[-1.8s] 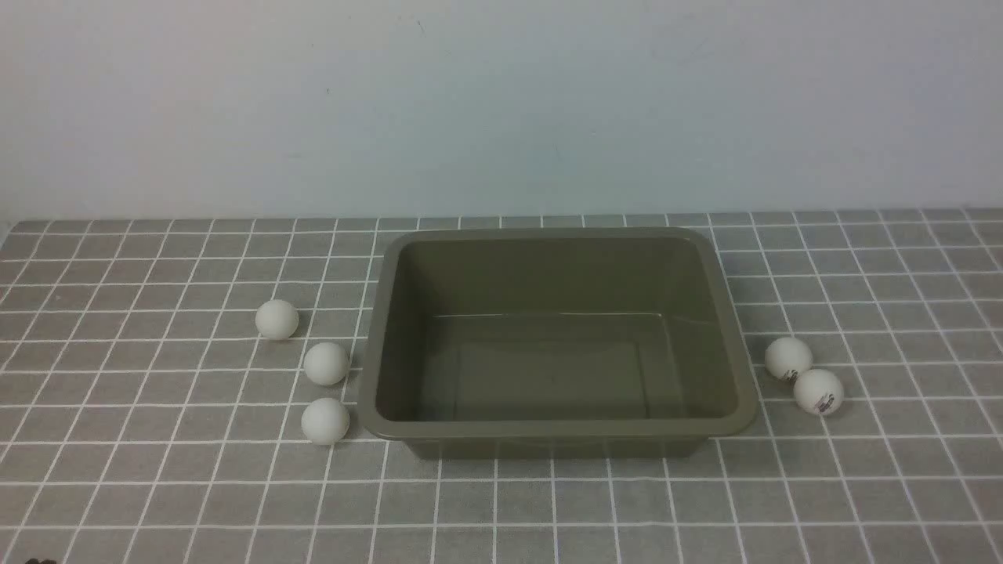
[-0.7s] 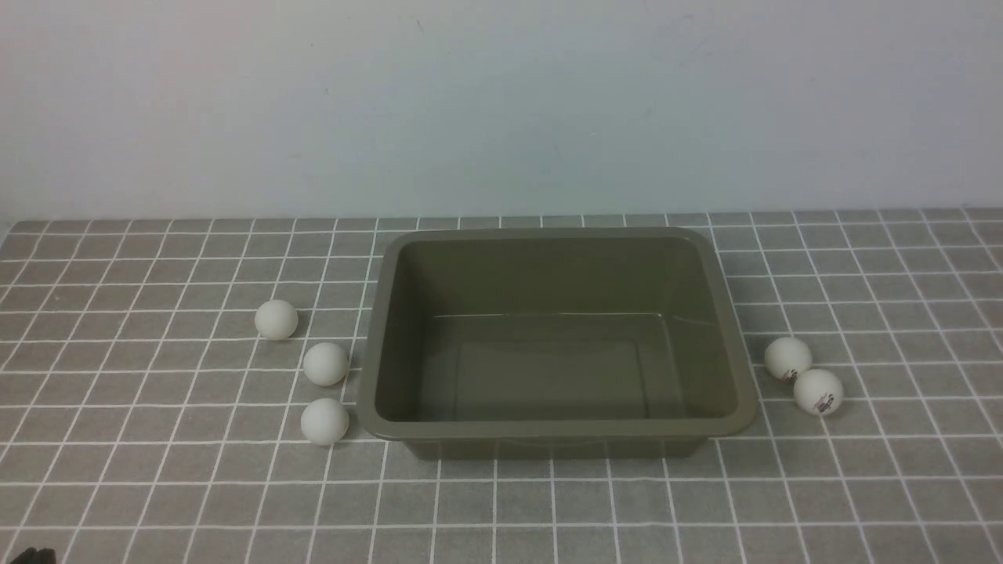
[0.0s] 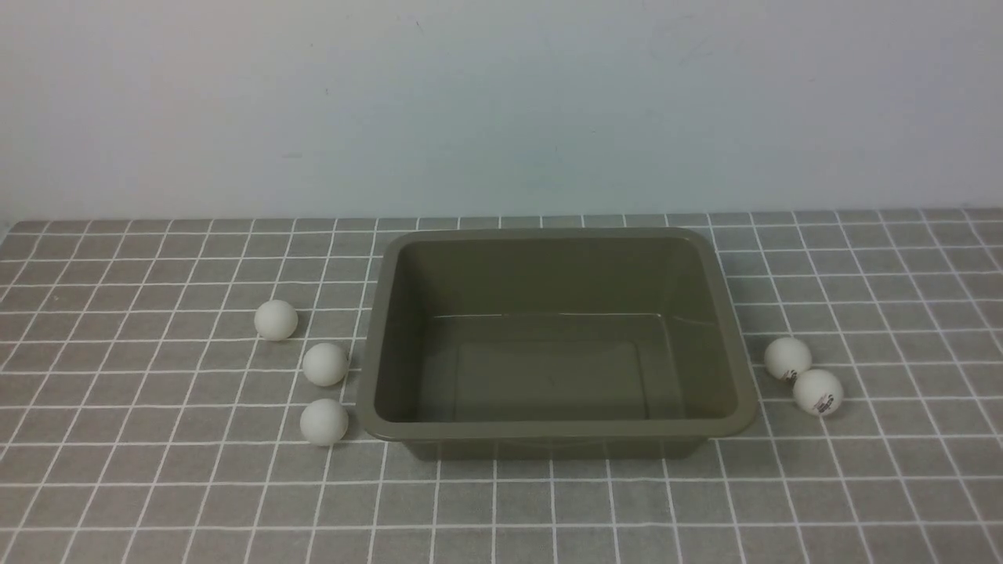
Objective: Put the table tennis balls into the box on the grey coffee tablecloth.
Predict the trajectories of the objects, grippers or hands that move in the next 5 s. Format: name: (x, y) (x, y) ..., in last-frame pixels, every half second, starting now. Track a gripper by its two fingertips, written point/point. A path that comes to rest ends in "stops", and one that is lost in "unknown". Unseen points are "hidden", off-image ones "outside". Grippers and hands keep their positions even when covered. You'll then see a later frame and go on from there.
white table tennis ball: (276, 320) (276, 320) (276, 320) (276, 320) (276, 323) (291, 194) (448, 348) (447, 389) (433, 407) (438, 424) (439, 428)
white table tennis ball: (324, 421) (324, 421) (324, 421) (324, 421) (324, 421) (324, 421) (324, 421) (324, 421) (324, 421) (318, 421) (414, 419)
white table tennis ball: (818, 392) (818, 392) (818, 392) (818, 392) (818, 392) (818, 392) (818, 392) (860, 374) (666, 257) (562, 333) (512, 353)
white table tennis ball: (788, 359) (788, 359) (788, 359) (788, 359) (788, 359) (788, 359) (788, 359) (790, 359) (790, 359) (790, 359) (794, 330)
robot's left gripper: outside (132, 276)/(132, 276) (279, 336)/(279, 336) (246, 290)/(278, 297) (265, 331)/(299, 338) (298, 207)/(334, 209) (416, 295)/(460, 312) (195, 114)/(197, 114) (276, 391)/(294, 394) (300, 422)/(352, 435) (269, 278)/(308, 288)
robot's right gripper: outside outside outside outside outside (992, 387)/(995, 387) (805, 374)/(869, 372) (821, 392)/(864, 391) (639, 243)/(683, 239) (677, 197)/(742, 180) (865, 215)/(911, 215)

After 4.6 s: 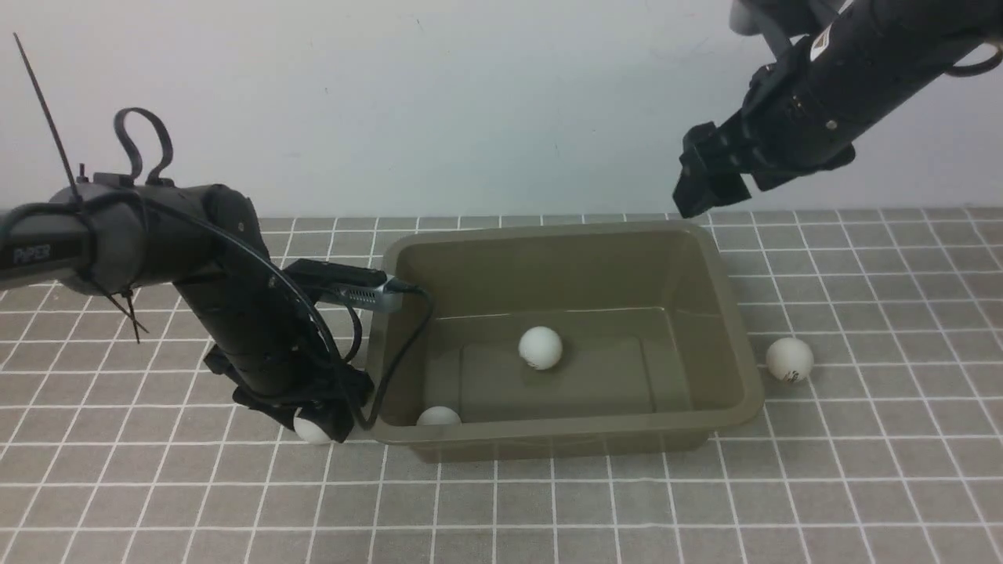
white table tennis ball: (439, 428) (439, 428) (440, 429) (443, 429) (456, 429) (463, 427) (470, 424) (463, 418) (454, 416) (444, 416) (440, 417)
white table tennis ball: hidden hidden hidden (324, 363) (324, 363) (288, 292) (387, 322) (401, 324) (395, 318) stops
white table tennis ball: (317, 421) (438, 419) (559, 416) (652, 415) (627, 422) (588, 417) (557, 418) (545, 415) stops
white table tennis ball: (541, 348) (504, 355) (468, 361) (439, 370) (440, 385) (440, 387) (427, 379) (403, 378) (393, 381) stops
white table tennis ball: (790, 359) (795, 323) (801, 287) (765, 276) (564, 366) (502, 395) (506, 394) (506, 385) (502, 384) (498, 389) (494, 395)
white table tennis ball: hidden hidden hidden hidden hidden hidden hidden (716, 384) (668, 373) (588, 354) (529, 349)
olive green plastic box: (563, 340) (559, 341) (555, 341) (552, 342) (552, 342) (552, 342) (534, 342) (508, 342) (497, 342) stops
robot's left gripper: (305, 426)/(346, 437) (320, 246)/(357, 258) (394, 310)/(457, 331) (199, 261)/(199, 261) (295, 332)/(344, 345) (278, 331)/(313, 339) (415, 316)/(448, 324) (373, 318)/(411, 333) (280, 81)/(286, 83) (171, 263)/(171, 263) (130, 239)/(130, 239)
robot's right gripper: (685, 200)/(750, 181) (854, 242)/(899, 245) (749, 364)/(806, 364) (727, 227)/(767, 229) (651, 227)/(717, 214) (920, 187)/(925, 188) (764, 387)/(780, 388) (683, 355)/(734, 352) (729, 334)/(769, 331) (578, 223)/(633, 211) outside

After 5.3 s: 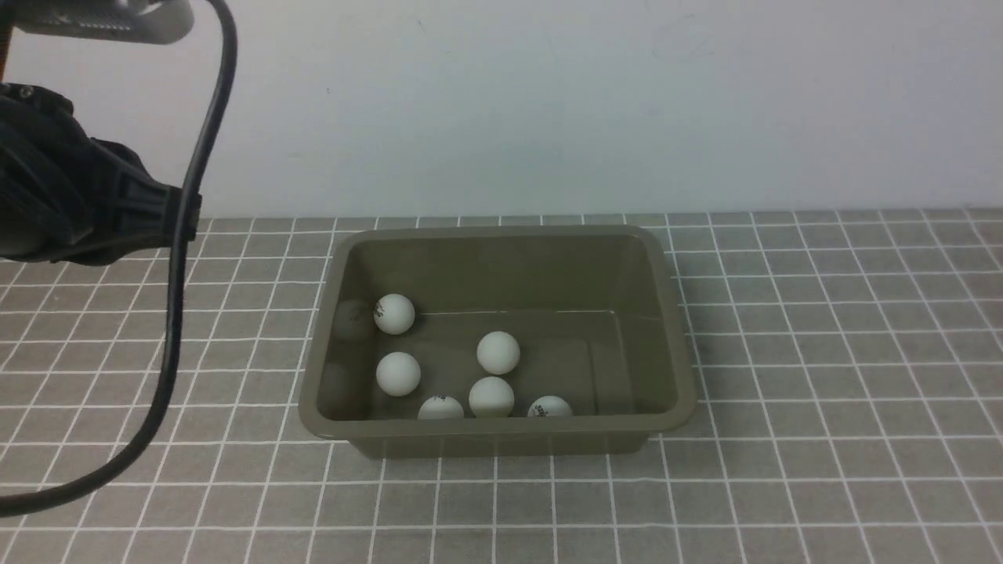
white table tennis ball: (498, 352) (476, 356) (466, 365) (461, 373) (455, 377) stops
robot's left gripper: (178, 219)/(178, 219) (113, 223)/(113, 223) outside outside (56, 549)/(56, 549) outside stops

